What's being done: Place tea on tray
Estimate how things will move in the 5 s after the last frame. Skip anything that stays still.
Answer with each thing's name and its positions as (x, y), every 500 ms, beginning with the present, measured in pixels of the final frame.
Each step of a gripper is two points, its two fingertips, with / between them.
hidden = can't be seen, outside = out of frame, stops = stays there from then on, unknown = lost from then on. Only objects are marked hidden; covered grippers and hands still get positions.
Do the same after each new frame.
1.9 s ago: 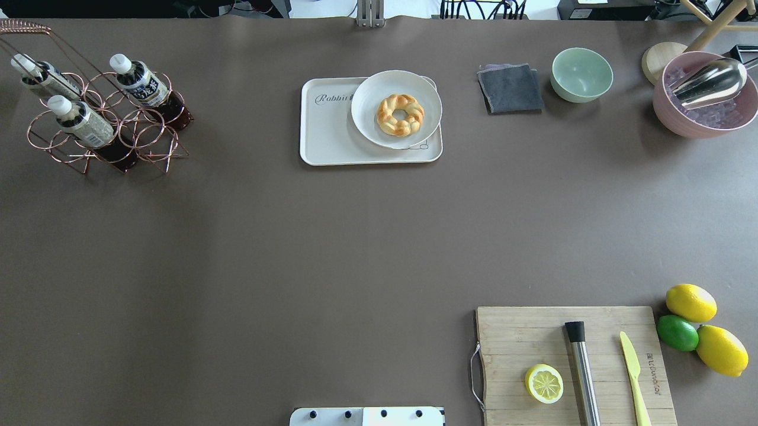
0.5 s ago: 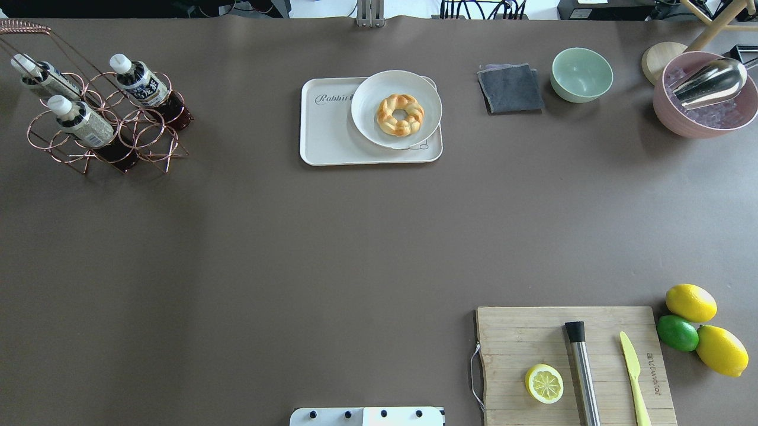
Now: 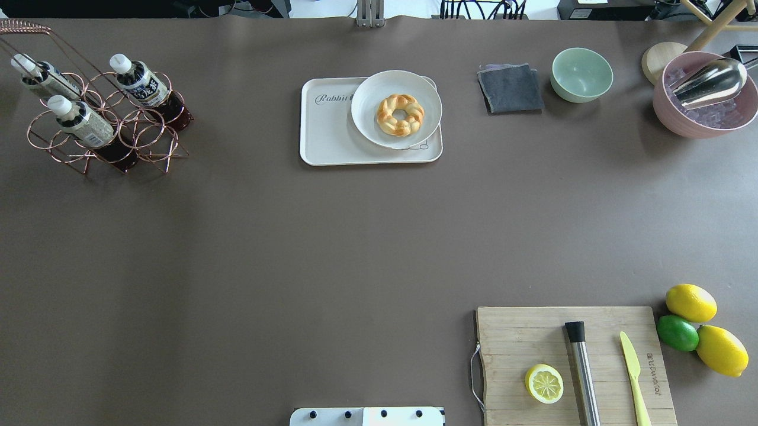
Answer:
robot's left gripper: outside outside outside outside outside outside outside outside outside/(41, 113) (16, 95)/(67, 99) (29, 97)/(74, 101)

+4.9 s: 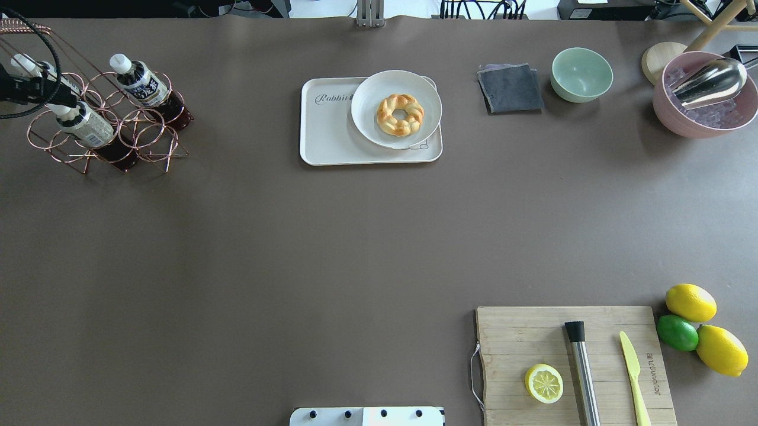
dark tea bottle with white cap: (96, 134) (96, 134) (96, 134) (83, 119) (69, 103) (63, 82) (124, 88) (265, 141) (348, 202) (370, 224) (369, 229)
robot's left gripper: (27, 97)/(74, 100) (33, 99)/(76, 103) (48, 100)/(71, 102) (51, 98)/(69, 100) (42, 81)/(60, 82) outside/(8, 32) (33, 15)/(57, 17) (222, 88)/(244, 91) (327, 159)/(348, 163) (356, 192)/(375, 196) (353, 196)/(372, 200)

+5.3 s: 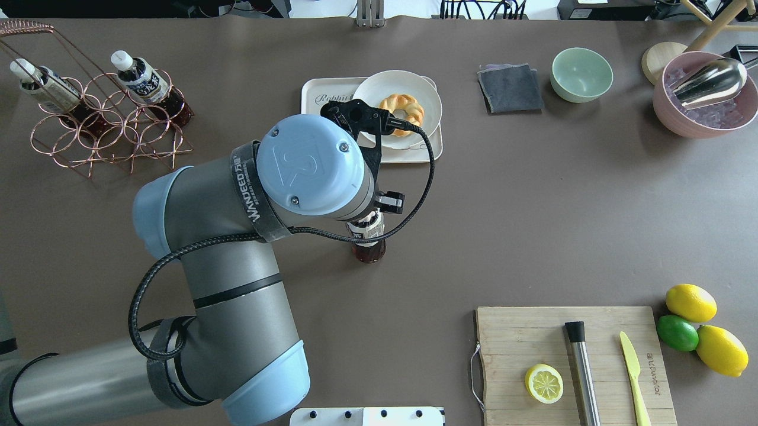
dark tea bottle with white cap: (368, 232) (372, 233) (372, 233) (372, 233) (372, 233) (372, 233) (371, 234) (370, 235) (369, 236) (366, 236) (368, 212)
robot's left gripper: (354, 199)/(373, 203) (349, 199)/(384, 207) (314, 165)/(365, 175) (237, 128)/(286, 142) (211, 131)/(260, 145) (204, 133)/(253, 146) (200, 132)/(249, 145) stops
robot's right gripper: outside outside (717, 115)/outside (501, 128)/(552, 137) (378, 161)/(431, 173) (357, 177)/(410, 187) (355, 199)/(397, 205) (359, 209)/(378, 212) (361, 210)/(382, 213) (360, 212)/(380, 215) (357, 193)/(377, 196)

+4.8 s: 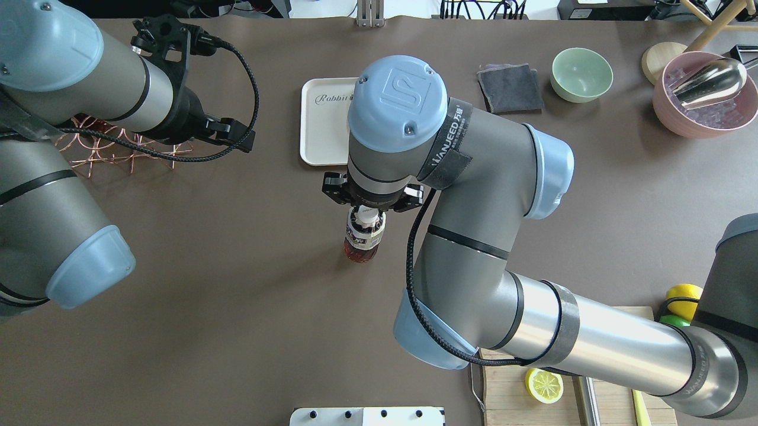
dark tea bottle with white cap: (364, 232) (372, 195) hidden hidden hidden hidden hidden (320, 95) stops
robot's left gripper: (197, 134)/(248, 145) (183, 141)/(234, 153) (87, 159)/(141, 171) outside/(21, 163) outside/(7, 162) outside/(5, 162) outside/(3, 160) outside outside outside outside
robot's right gripper: (358, 208)/(377, 210) (366, 154)/(386, 156) (344, 67)/(362, 70) (328, 38)/(346, 41) (310, 49)/(327, 53) (309, 59)/(325, 62) (307, 61)/(326, 64) (290, 34)/(340, 43) (384, 5)/(440, 8) (626, 40)/(679, 31) outside

